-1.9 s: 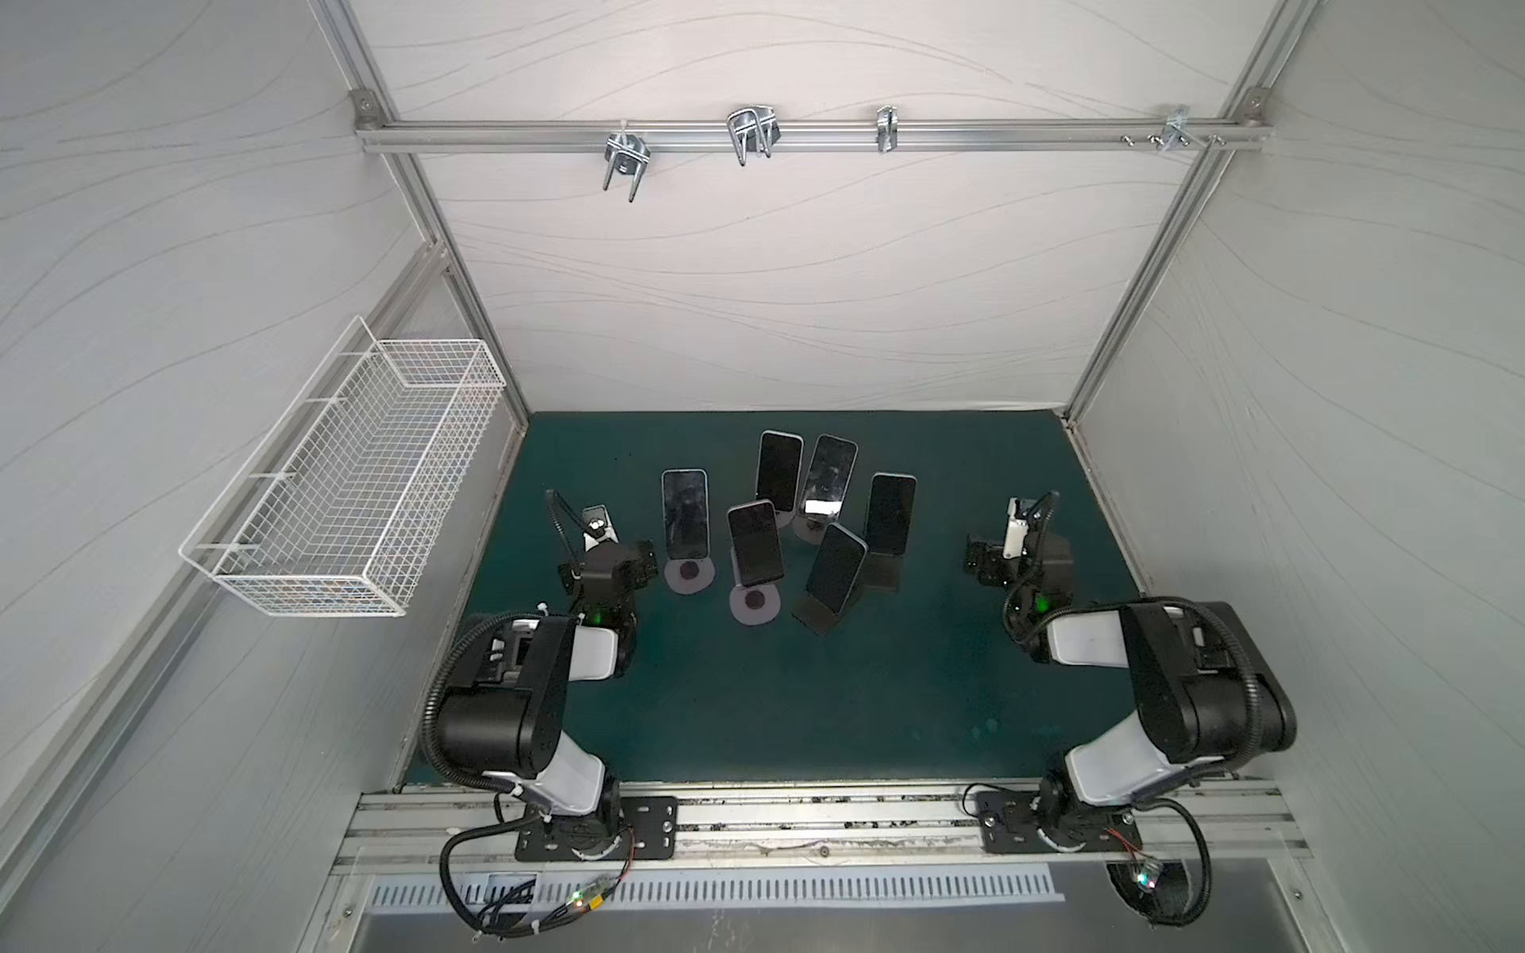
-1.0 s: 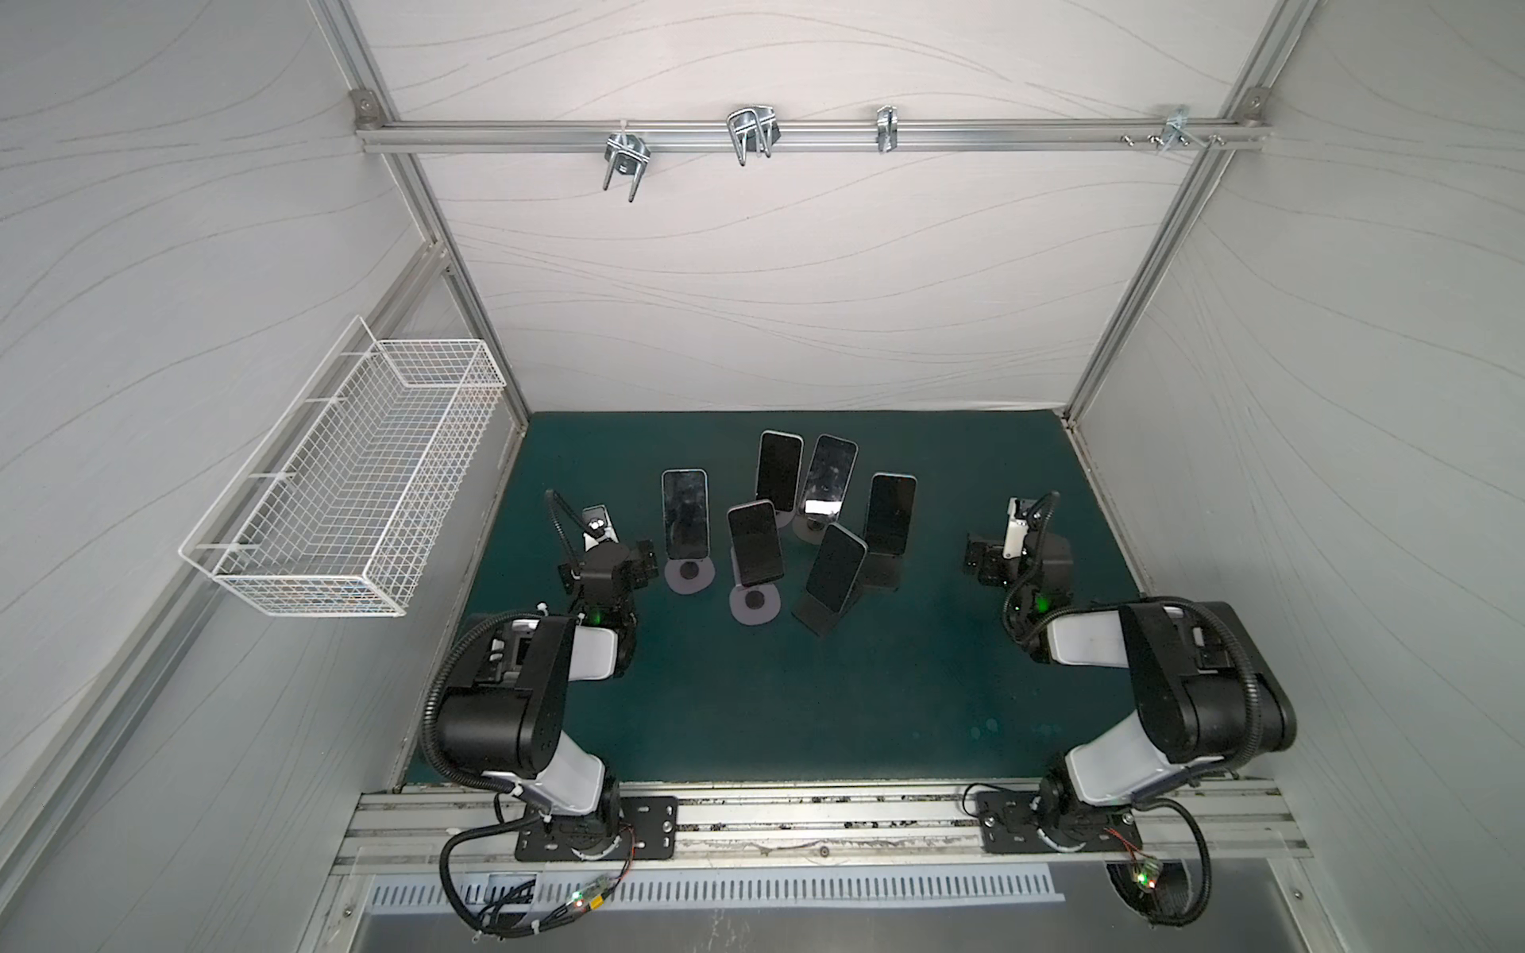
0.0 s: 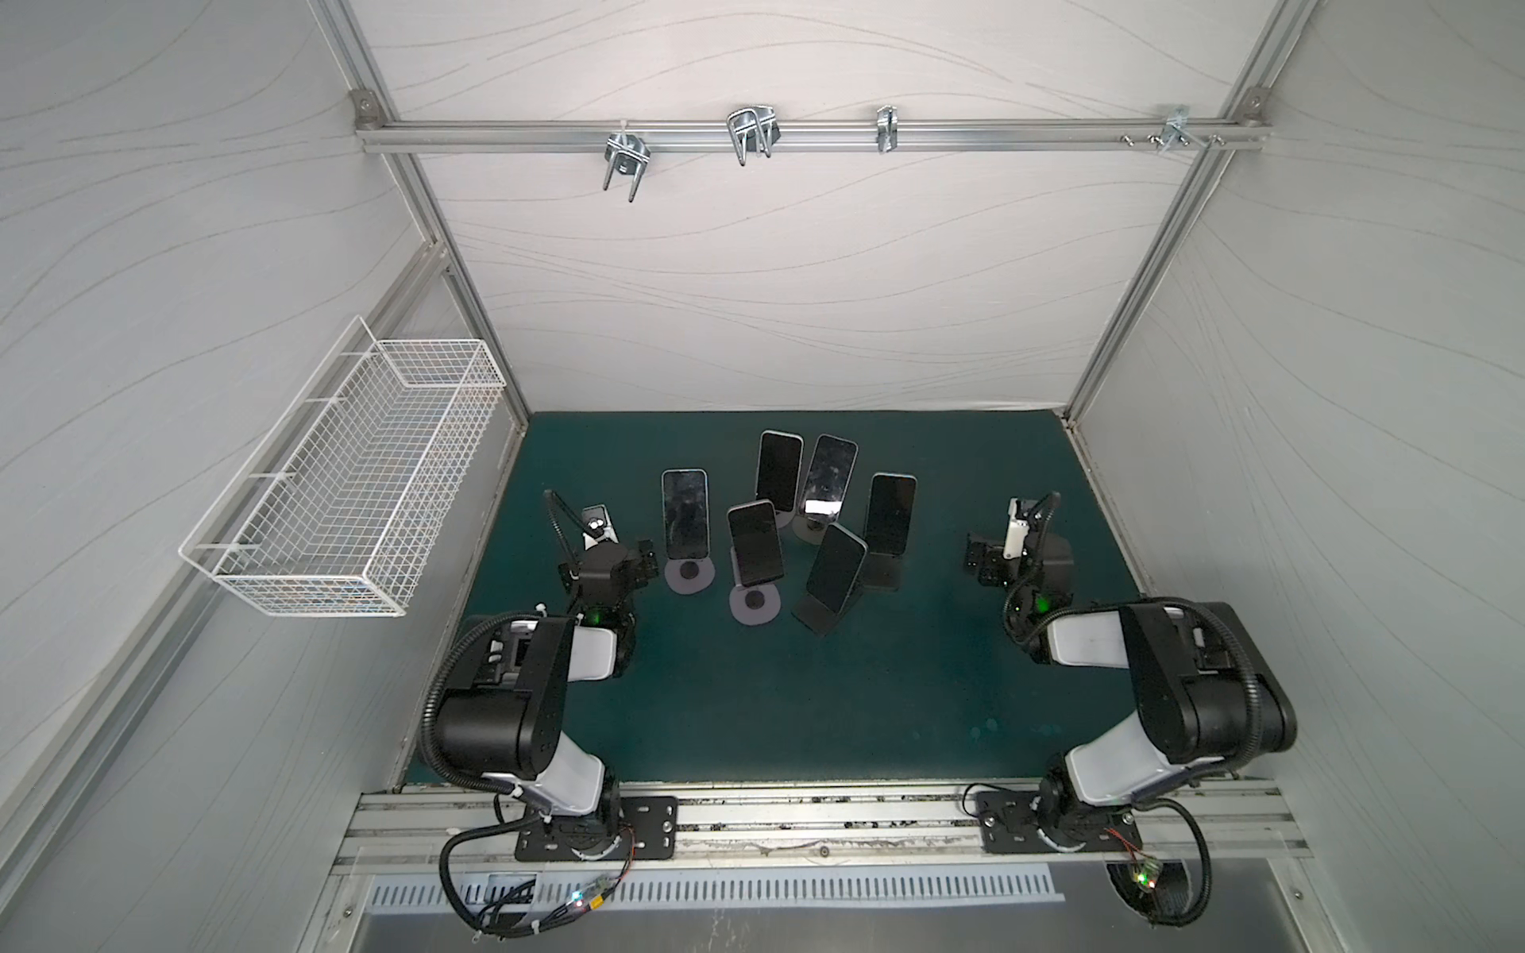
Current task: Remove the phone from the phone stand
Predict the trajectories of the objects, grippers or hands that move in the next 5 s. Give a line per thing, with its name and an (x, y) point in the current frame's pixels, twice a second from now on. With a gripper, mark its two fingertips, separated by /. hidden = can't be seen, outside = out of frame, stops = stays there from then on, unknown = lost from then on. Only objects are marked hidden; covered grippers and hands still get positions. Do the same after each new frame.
left gripper: (596, 541)/(648, 541) (568, 528)/(620, 526) (543, 519)/(596, 516) (549, 524)/(604, 521) (568, 527)/(622, 524) (626, 521)/(669, 524) (709, 527)/(742, 543) (752, 556)/(785, 581) (777, 573)/(811, 600) (790, 566)/(823, 590) (794, 563)/(828, 585)
right gripper: (970, 543)/(1020, 543) (998, 542)/(1046, 539) (1022, 539)/(1067, 533) (1023, 521)/(1046, 502) (1010, 505)/(1004, 466) (909, 554)/(928, 514) (862, 606)/(893, 574) (879, 622)/(909, 595) (900, 629)/(928, 606) stops

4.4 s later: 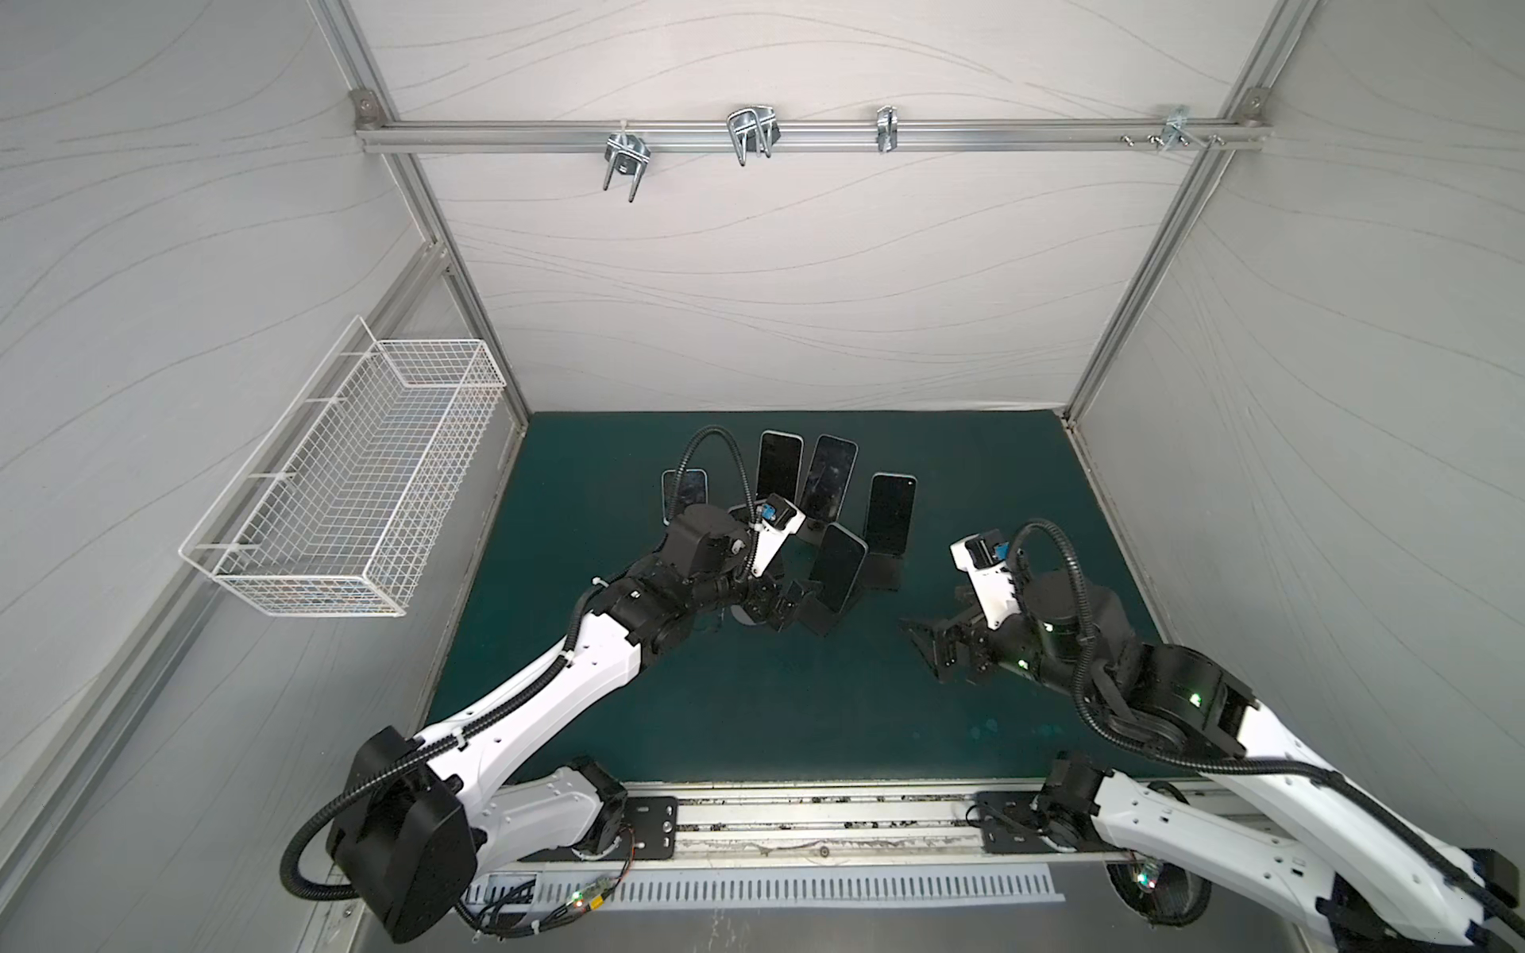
left gripper: (789, 567)/(822, 591) (793, 564)/(827, 586) (797, 561)/(832, 581) (801, 557)/(837, 576) (807, 561)/(846, 580) (813, 568)/(855, 587) stops
right gripper: (906, 629)/(932, 608) (906, 627)/(932, 607) (907, 626)/(933, 606) (907, 624)/(934, 605) (904, 621)/(929, 603) (905, 617)/(928, 600) (903, 611)/(927, 595) (903, 607)/(929, 592) stops

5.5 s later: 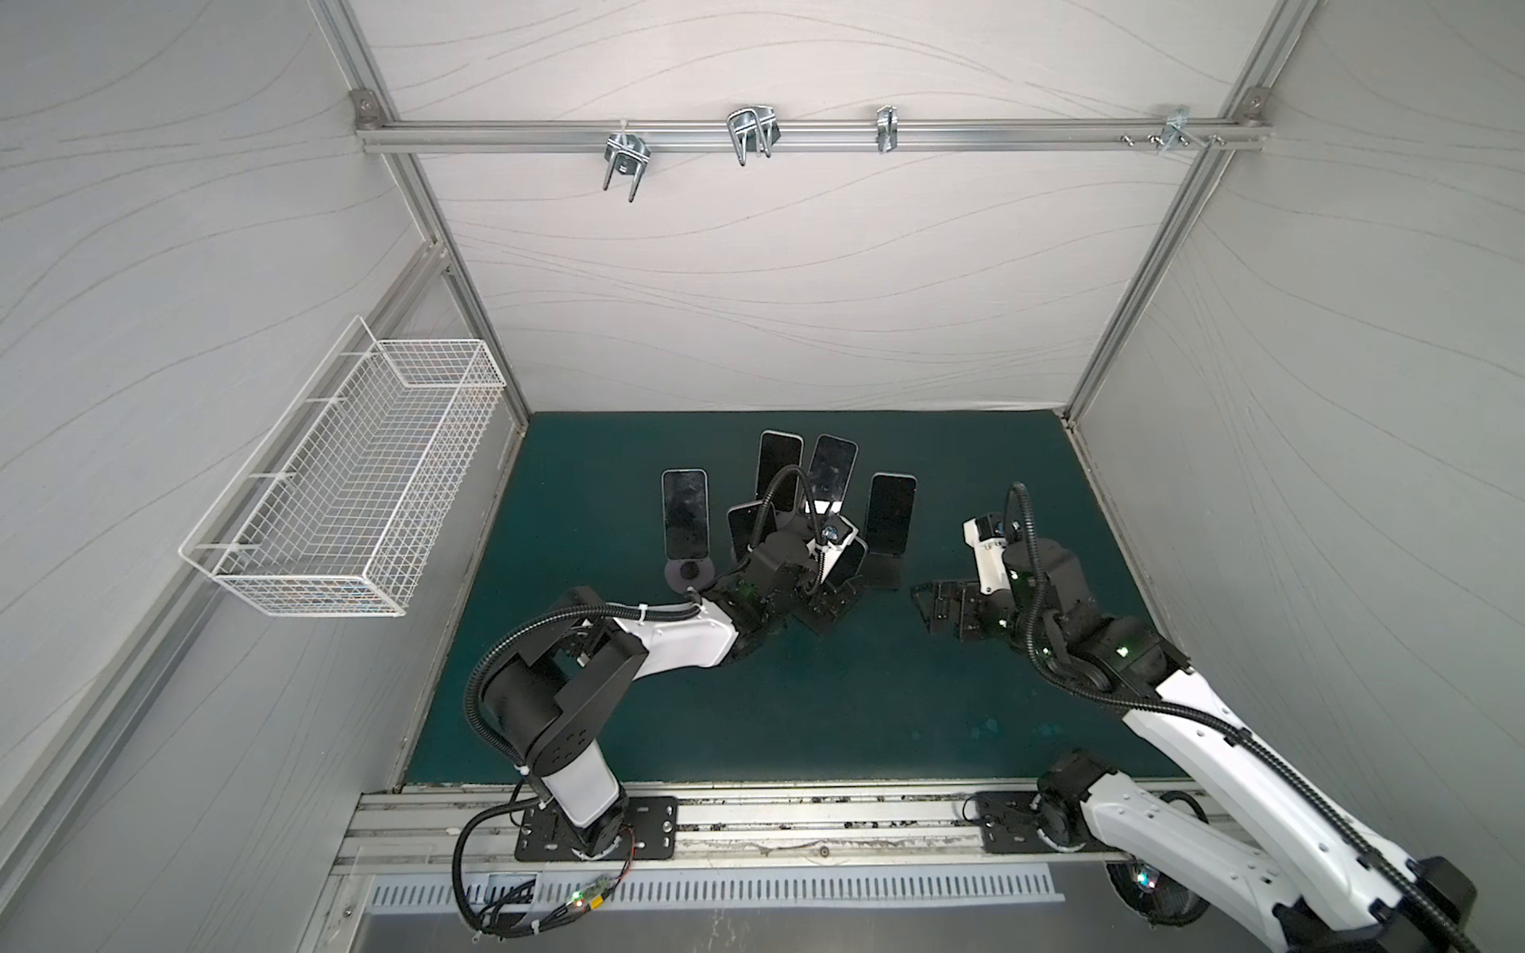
left gripper: (815, 567)/(858, 586) (815, 567)/(856, 586) (815, 567)/(854, 586) (815, 567)/(853, 585) (815, 567)/(853, 584) (815, 567)/(853, 584) (815, 567)/(853, 584) (815, 564)/(854, 580) (815, 561)/(855, 577) (805, 549)/(846, 569) (792, 544)/(835, 565)
right gripper: (913, 596)/(937, 581) (914, 593)/(938, 580) (916, 589)/(940, 577) (918, 586)/(942, 574) (921, 585)/(945, 574) (924, 581)/(948, 572) (932, 581)/(956, 572) stops

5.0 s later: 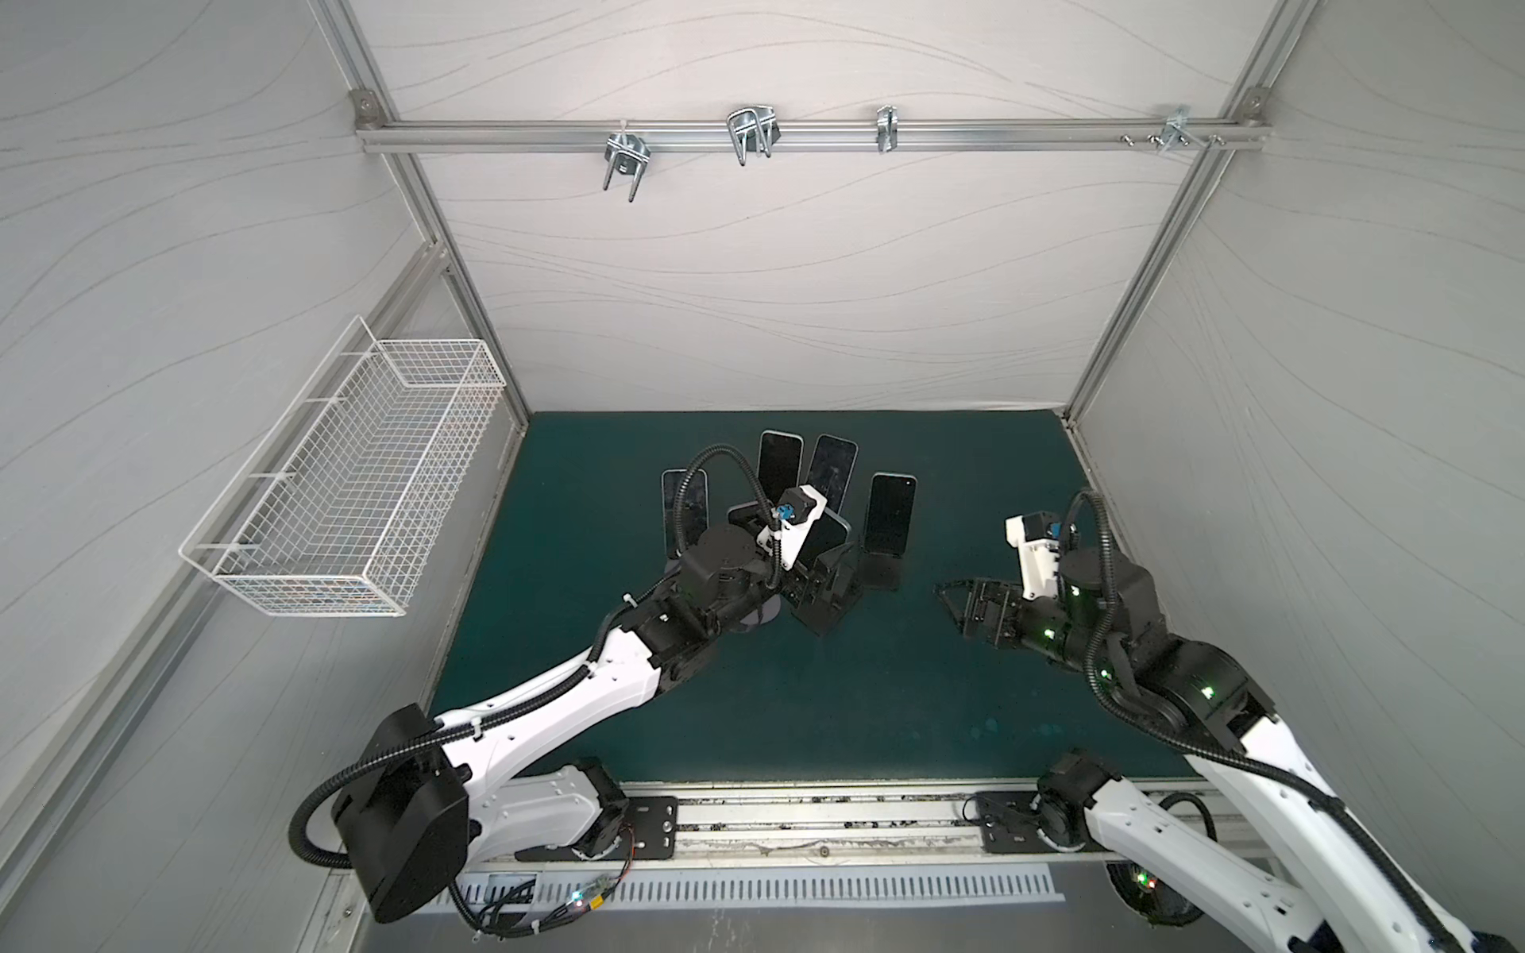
black smartphone: (815, 548) (789, 561) (763, 576) (734, 597) (709, 619) (698, 639) (698, 651) (689, 655) (682, 660) (677, 667) (672, 672)
left gripper: (791, 543)/(834, 565) (765, 556)/(808, 578) (739, 571)/(785, 592) (711, 592)/(758, 611) (685, 614)/(733, 628) (672, 634)/(720, 644) (671, 643)/(721, 650) (664, 642)/(714, 646) (658, 642)/(708, 644) (651, 643)/(703, 644) (645, 644)/(697, 643)
right gripper: (937, 591)/(963, 577) (902, 615)/(928, 596) (880, 615)/(906, 596) (852, 620)/(881, 598) (808, 635)/(832, 606) (781, 645)/(802, 612) (770, 639)/(794, 613) (779, 645)/(801, 617) (776, 662)/(799, 634) (758, 688)/(783, 659) (758, 688)/(784, 659)

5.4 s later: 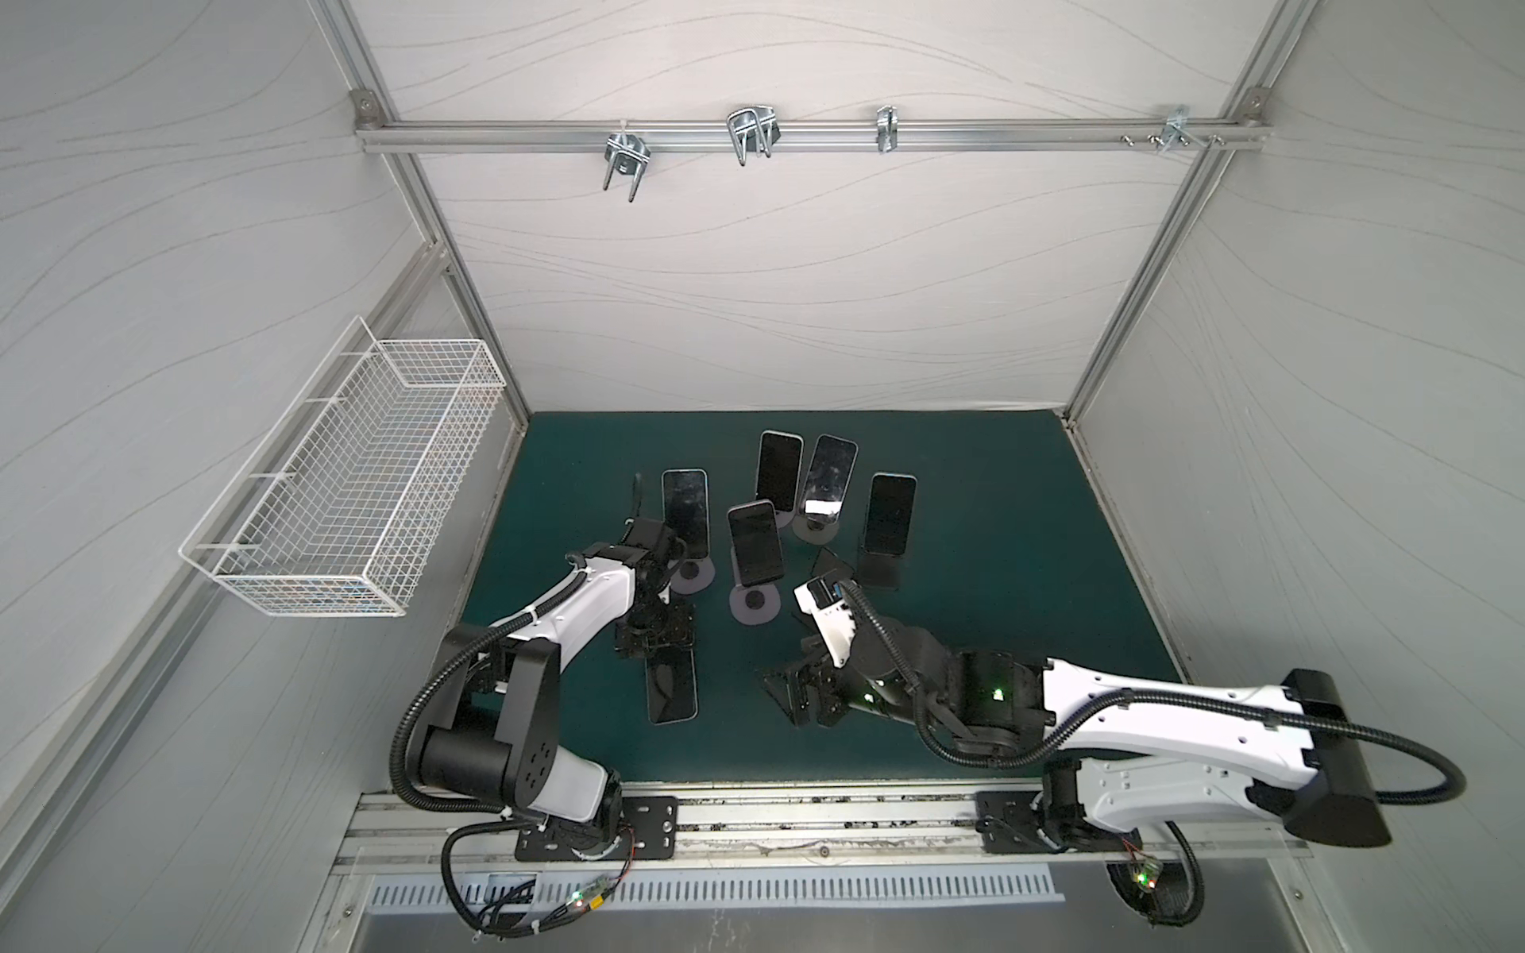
left gripper: (641, 646)/(693, 643) (639, 650)/(693, 646) (635, 653)/(695, 648) (634, 653)/(700, 648) (635, 650)/(706, 646) (646, 637)/(701, 636) (650, 617)/(689, 617) (636, 602)/(673, 601) (619, 612)/(662, 610) stops
right gripper: (762, 684)/(789, 655) (758, 684)/(784, 658) (765, 680)/(791, 655) (775, 679)/(801, 656) (785, 681)/(811, 659) (775, 673)/(803, 650) (771, 656)/(799, 633) (769, 633)/(797, 613) (752, 618)/(783, 602) (748, 607)/(781, 592) (746, 594)/(776, 577)

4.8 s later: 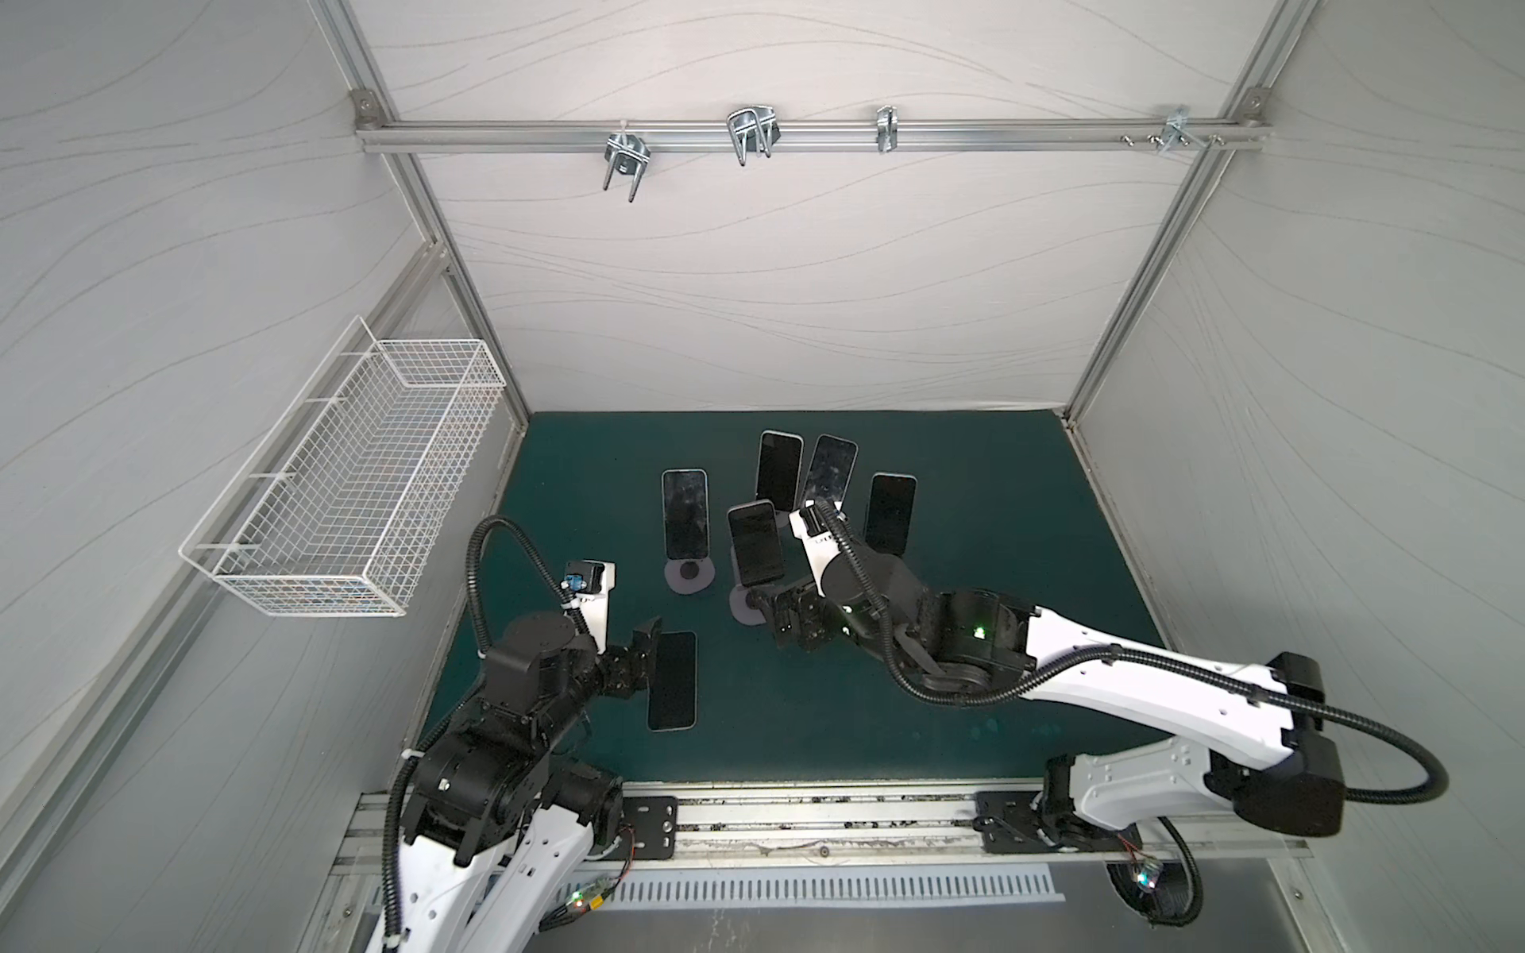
left gripper: (619, 619)/(660, 619) (620, 619)/(661, 619) (621, 619)/(662, 619) (622, 619)/(663, 619) (625, 619)/(666, 619) (619, 621)/(662, 621) (620, 615)/(663, 612) (645, 597)/(685, 595) (653, 601)/(691, 601) stops
right gripper: (746, 600)/(779, 586) (746, 583)/(771, 564) (746, 566)/(764, 542) (745, 550)/(757, 521) (741, 537)/(752, 506) (746, 553)/(755, 522) (739, 571)/(750, 542) (731, 567)/(746, 537) (729, 567)/(749, 538) stops

